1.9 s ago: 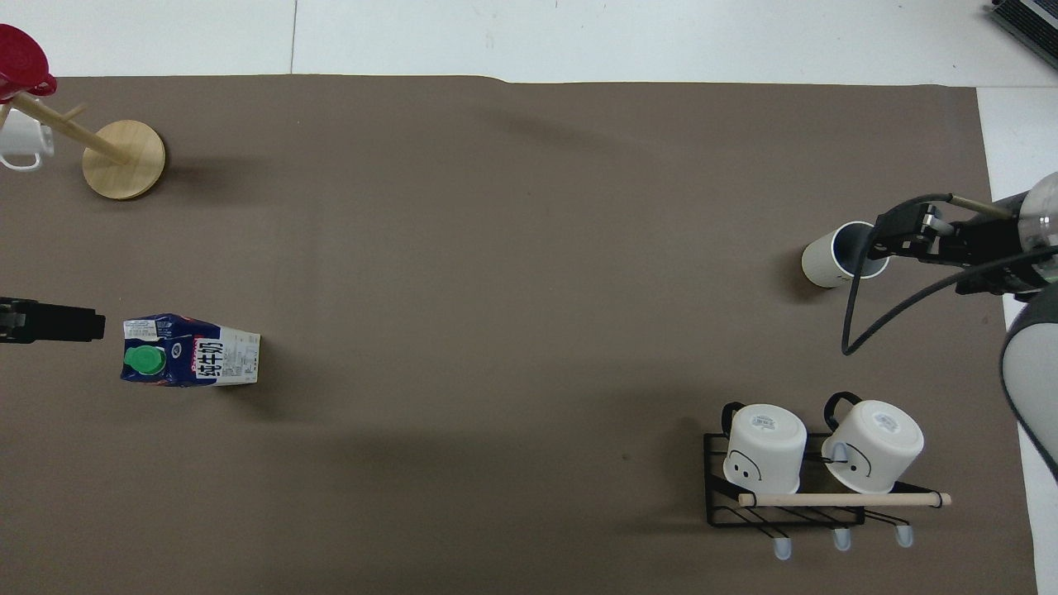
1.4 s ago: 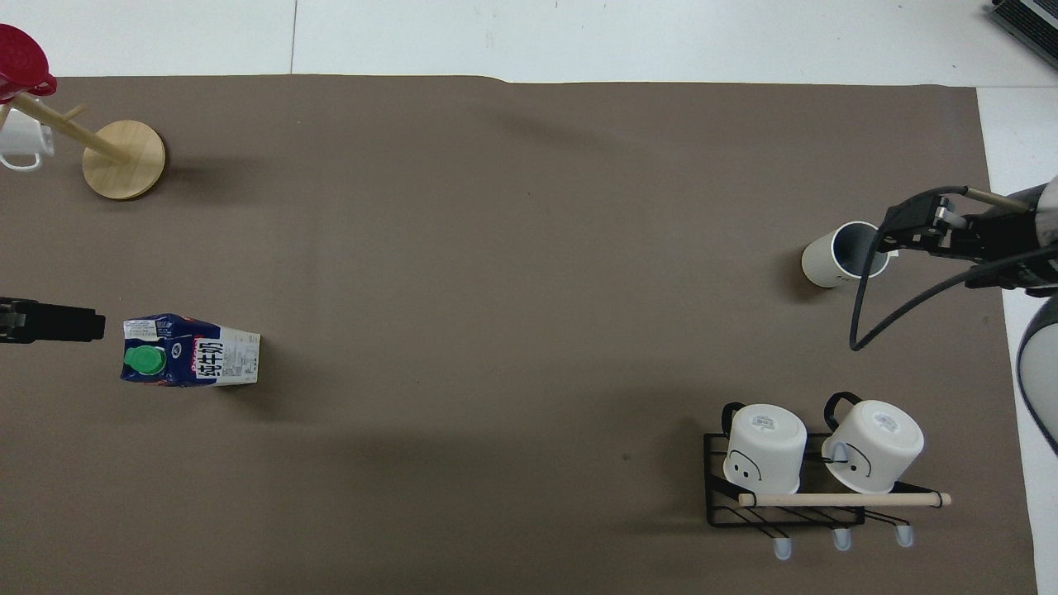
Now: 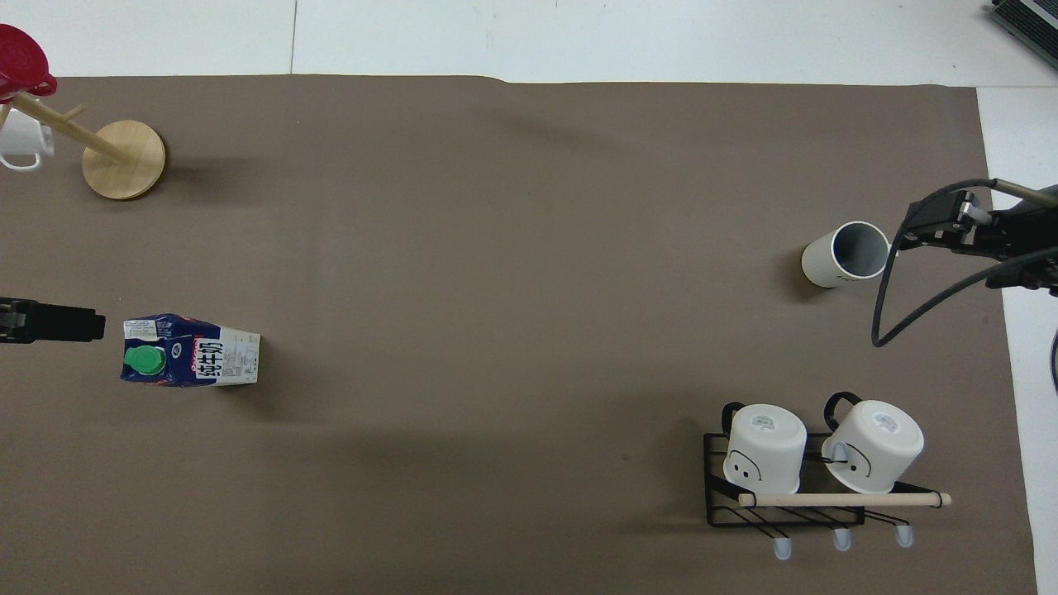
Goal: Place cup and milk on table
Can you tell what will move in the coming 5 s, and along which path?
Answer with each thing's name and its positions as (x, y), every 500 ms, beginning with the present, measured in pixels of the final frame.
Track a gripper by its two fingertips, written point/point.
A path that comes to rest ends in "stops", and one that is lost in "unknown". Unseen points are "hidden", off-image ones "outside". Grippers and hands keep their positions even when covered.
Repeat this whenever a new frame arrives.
robot's left gripper: (89, 326)/outside (89, 326)/outside (89, 326)/outside (88, 327)/outside (57, 329)/outside (62, 330)/outside (64, 330)/outside (57, 330)/outside (69, 325)/outside (91, 321)/outside (85, 320)/outside
robot's right gripper: (992, 274)/(906, 239) (992, 274)/(907, 239) (992, 274)/(907, 239) (992, 274)/(907, 239) (993, 274)/(907, 239) (1004, 272)/(919, 237) (989, 260)/(907, 228) (935, 251)/(865, 230) (891, 256)/(828, 240) (870, 254)/(810, 240) (842, 253)/(808, 246)

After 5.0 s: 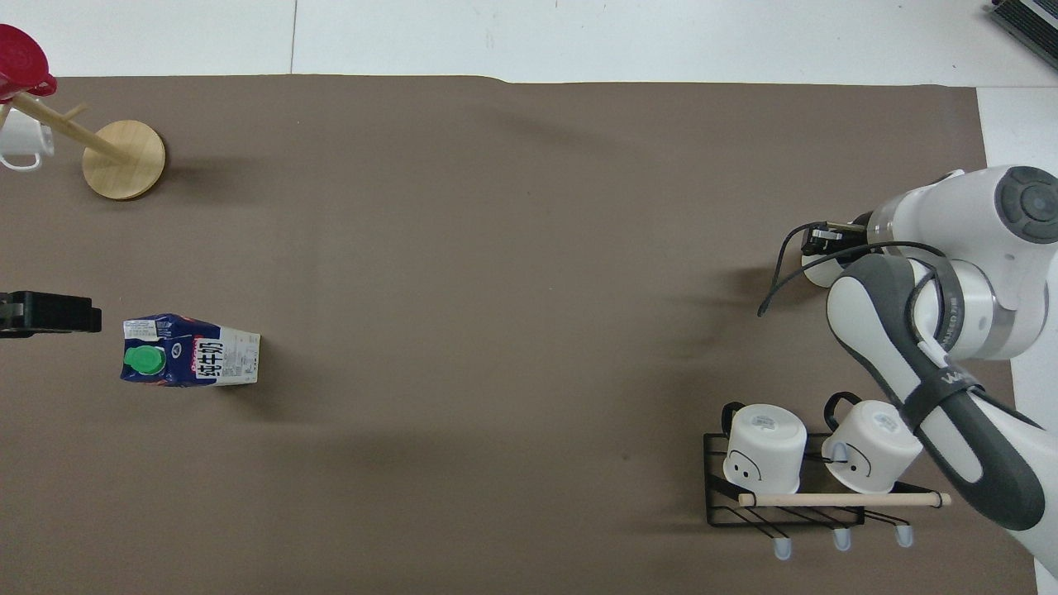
white cup with grey interior: (846, 255) (843, 251) (785, 245) (679, 256) (613, 273) hidden hidden hidden hidden (458, 306) (458, 306)
blue milk carton with green cap: (188, 350) (188, 350) (188, 350) (188, 350) (188, 350) (188, 350) (188, 350) (188, 350) (188, 350) (184, 344) (215, 327)
robot's left gripper: (85, 320)/outside (96, 321)/outside (104, 326)/(6, 330) (151, 343)/(66, 339) (157, 355)/(76, 347) (177, 353)/(101, 343) (198, 353)/(127, 343) (194, 352)/(138, 343) (190, 350)/(143, 343) (186, 346)/(146, 340) (182, 323)/(141, 319)
robot's right gripper: (842, 253)/(808, 246) (826, 240)/(824, 239) (780, 228)/(777, 227) (665, 238)/(662, 237) (574, 267)/(571, 267) (502, 276)/(500, 275) (451, 289)/(449, 288) (451, 298)/(439, 295) (473, 294)/(422, 275) (550, 261)/(485, 229) (715, 259)/(647, 222)

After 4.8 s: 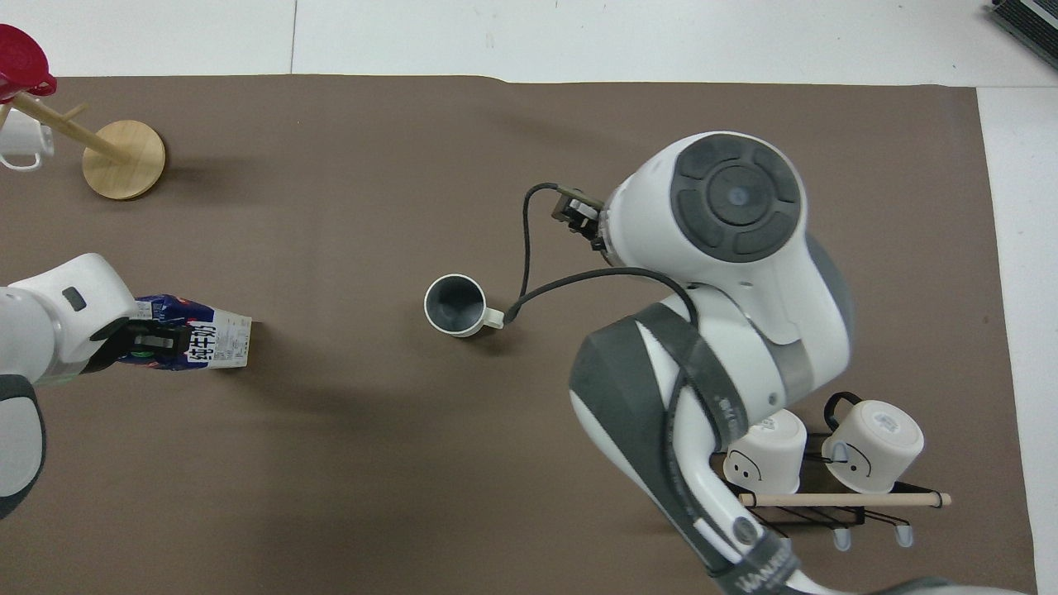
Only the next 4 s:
blue milk carton with green cap: (179, 334) (264, 317) (349, 325) (362, 316) stops
robot's left gripper: (178, 331)/(138, 326) (258, 313)/(216, 311) (349, 317)/(309, 319) (363, 309)/(325, 311) (373, 307)/(311, 310) (358, 304)/(282, 307) (226, 323)/(135, 318) (139, 332)/(39, 328) (116, 330)/(15, 330)
robot's right gripper: (648, 261)/(582, 224) (825, 255)/(751, 219) (987, 245)/(903, 210) (1037, 244)/(945, 208) outside/(967, 208) stops

